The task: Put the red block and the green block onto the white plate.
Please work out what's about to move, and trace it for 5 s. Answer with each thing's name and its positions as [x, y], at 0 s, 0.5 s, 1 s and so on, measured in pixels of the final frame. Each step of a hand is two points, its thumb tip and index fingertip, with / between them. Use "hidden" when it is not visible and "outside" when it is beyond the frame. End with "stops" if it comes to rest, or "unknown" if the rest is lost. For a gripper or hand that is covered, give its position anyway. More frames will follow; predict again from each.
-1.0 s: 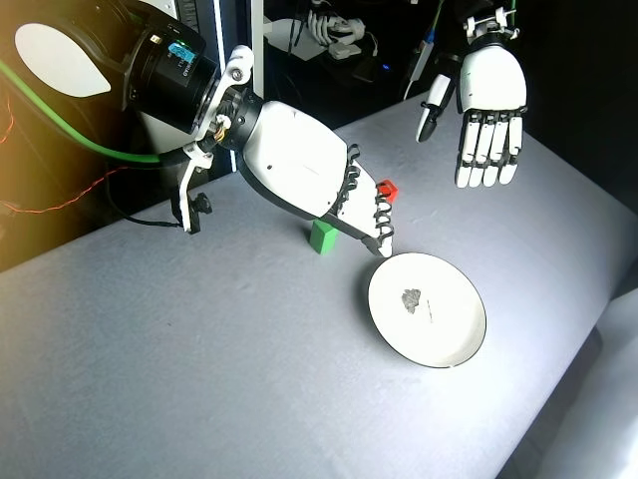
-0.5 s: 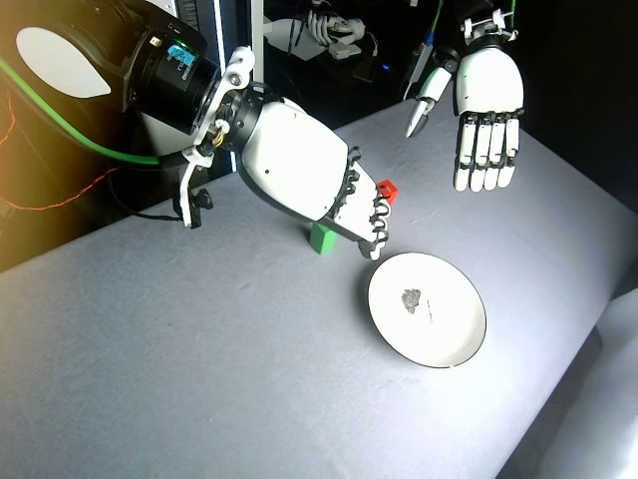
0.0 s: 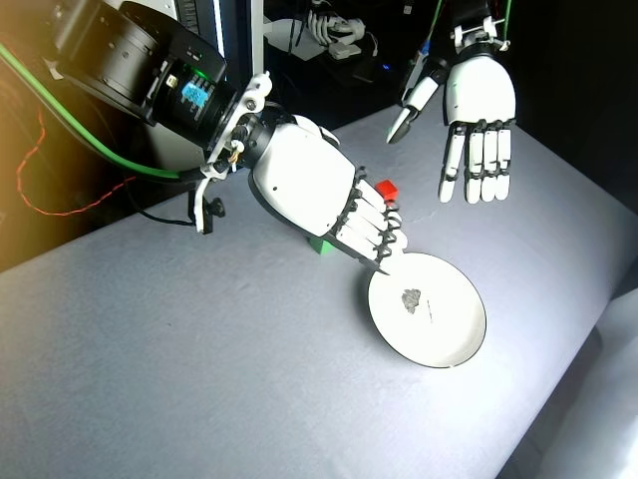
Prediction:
left robot hand: [340, 172]/[393, 230] [334, 203]/[377, 249] [327, 214]/[365, 250] [323, 219]/[358, 255] [320, 223]/[354, 257] [320, 225]/[353, 258] [320, 225]/[351, 258] [320, 225]/[349, 258] [320, 227]/[345, 255] [319, 229]/[341, 253] [319, 230]/[337, 248]
right robot hand: [390, 142]/[444, 202] [385, 159]/[427, 203] [374, 170]/[406, 208] [365, 175]/[397, 213] [360, 179]/[392, 217] [358, 183]/[389, 219] [357, 186]/[388, 222] [355, 189]/[386, 224] [358, 191]/[386, 224] [361, 193]/[387, 223] [368, 194]/[385, 215]

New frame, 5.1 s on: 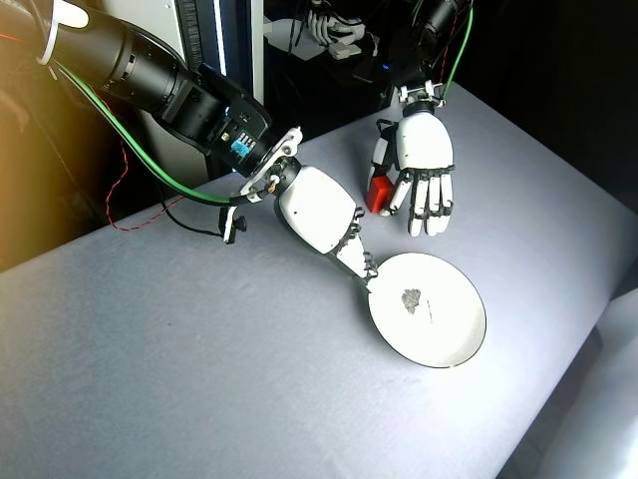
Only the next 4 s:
red block: [379, 194] [401, 204] [421, 230] [443, 260] [446, 272] [448, 284] stops
green block: hidden [360, 232] hidden hidden hidden hidden hidden hidden [405, 305]
left robot hand: [319, 231]/[336, 247] [352, 225]/[374, 243] [391, 277]/[416, 301] [393, 290]/[417, 314] [394, 282]/[438, 314] [396, 273]/[460, 314] [390, 247]/[457, 285] [378, 210]/[438, 237] [366, 172]/[419, 189]
right robot hand: [370, 195]/[385, 214] [394, 198]/[406, 227] [413, 220]/[430, 250] [434, 249]/[452, 278] [426, 248]/[469, 288] [419, 247]/[487, 298] [401, 214]/[466, 269] [377, 160]/[419, 215] [353, 106]/[372, 160]

